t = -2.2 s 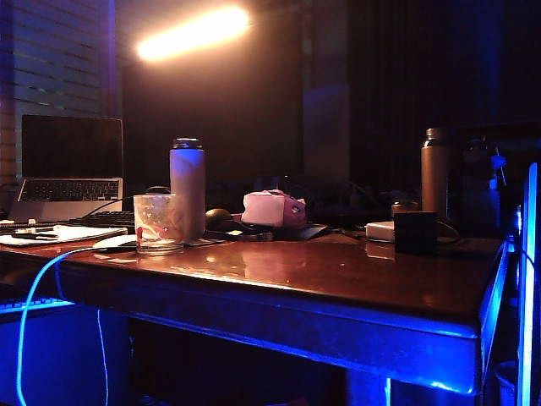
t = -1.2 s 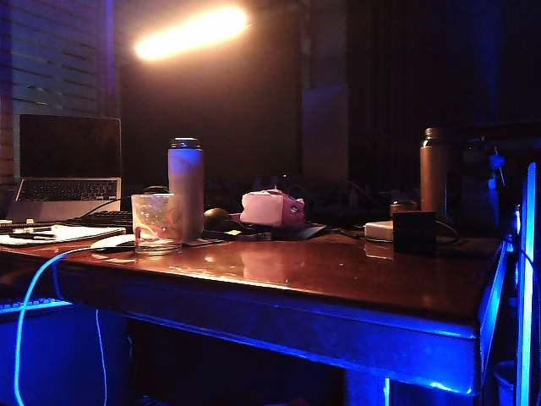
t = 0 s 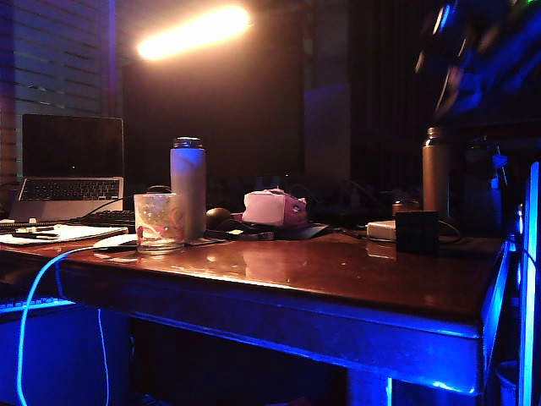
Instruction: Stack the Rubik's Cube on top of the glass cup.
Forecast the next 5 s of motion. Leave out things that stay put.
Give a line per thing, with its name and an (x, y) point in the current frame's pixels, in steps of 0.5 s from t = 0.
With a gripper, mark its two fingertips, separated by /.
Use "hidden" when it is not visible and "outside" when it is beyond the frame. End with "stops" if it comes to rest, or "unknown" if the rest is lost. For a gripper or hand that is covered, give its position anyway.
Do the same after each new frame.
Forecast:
Rubik's Cube: (417, 232) (417, 232) (417, 232) (417, 232) (417, 232) (402, 219) (386, 206) (347, 176) (274, 135) (256, 143) (256, 143)
right gripper: (418, 69)/(443, 113) (394, 127)/(429, 164) (381, 146)/(427, 181) (371, 173)/(429, 202) (372, 188)/(441, 212) (365, 185)/(422, 209) (357, 180)/(400, 204) (325, 157)/(356, 179) (253, 119)/(282, 137) (238, 126)/(269, 143) (238, 127)/(269, 144)

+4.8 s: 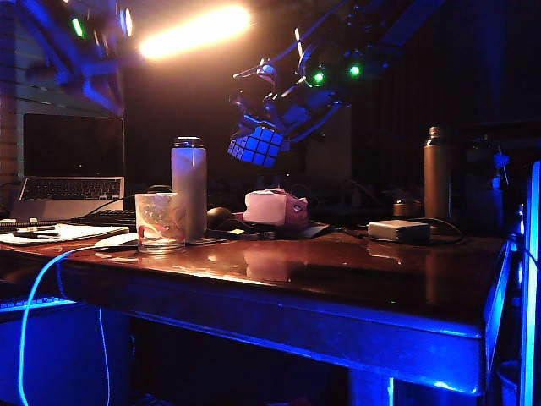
Rubik's Cube: (256, 143) (256, 143) (255, 143) (254, 141) (256, 139) (264, 135) (276, 139) (274, 149) (266, 164) (259, 167) (249, 166)
glass cup with cartoon print: (160, 223) (160, 223) (161, 223) (166, 222) (203, 222) (236, 221) (255, 222) (255, 222) (255, 222) (251, 223) (247, 224)
left gripper: (142, 58)/(118, 112) (159, 140)/(127, 170) (163, 160)/(128, 183) (172, 167)/(140, 197) (201, 160)/(177, 194) (229, 158)/(207, 193) (232, 129)/(207, 159) (189, 34)/(162, 53) outside outside outside
right gripper: (238, 127)/(269, 144) (238, 127)/(269, 144) (237, 127)/(268, 143) (236, 125)/(267, 142) (238, 123)/(269, 140) (246, 120)/(277, 136) (257, 124)/(289, 140) (256, 133)/(287, 149) (247, 149)/(279, 165) (241, 152)/(272, 168) (231, 152)/(263, 168)

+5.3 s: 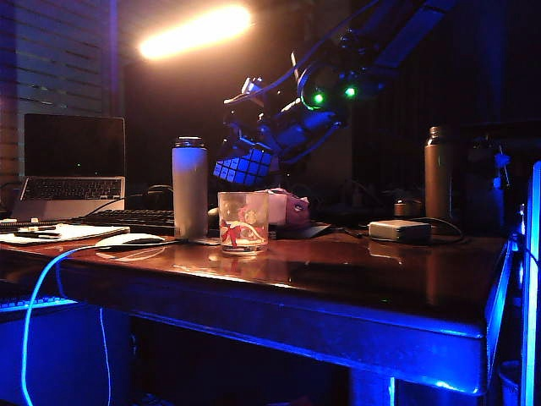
Rubik's Cube: (243, 166) (242, 173) (242, 177) stops
right gripper: (224, 151)/(256, 167) (220, 158)/(268, 176) (217, 133)/(260, 154) (229, 81)/(258, 99) outside outside outside outside outside outside outside

